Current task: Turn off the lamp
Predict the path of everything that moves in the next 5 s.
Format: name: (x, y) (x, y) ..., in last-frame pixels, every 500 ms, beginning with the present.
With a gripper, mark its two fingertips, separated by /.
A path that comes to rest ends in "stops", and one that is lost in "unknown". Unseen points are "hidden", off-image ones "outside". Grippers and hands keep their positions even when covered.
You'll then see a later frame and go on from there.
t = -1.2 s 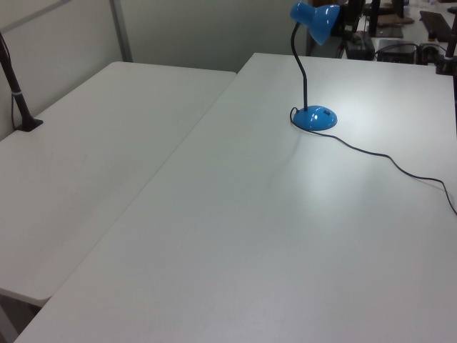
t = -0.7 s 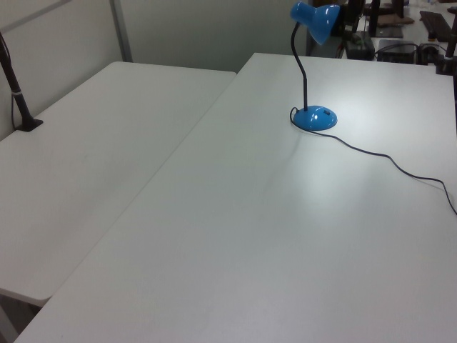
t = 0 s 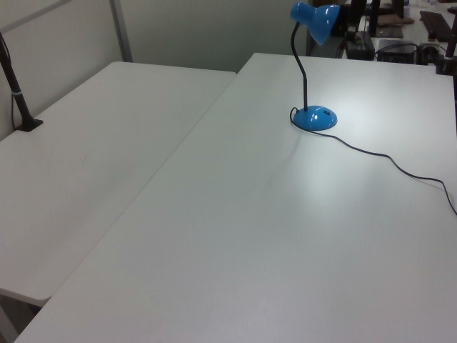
gripper: (354, 32)/(351, 41) (363, 40)/(367, 53) (356, 73)/(356, 78) (345, 95)/(345, 96) (338, 105)/(338, 106) (336, 112)/(336, 112) (331, 112)/(331, 112) (331, 114)/(331, 114) (336, 118)/(336, 118) (370, 104)/(370, 106) (386, 58)/(389, 64)

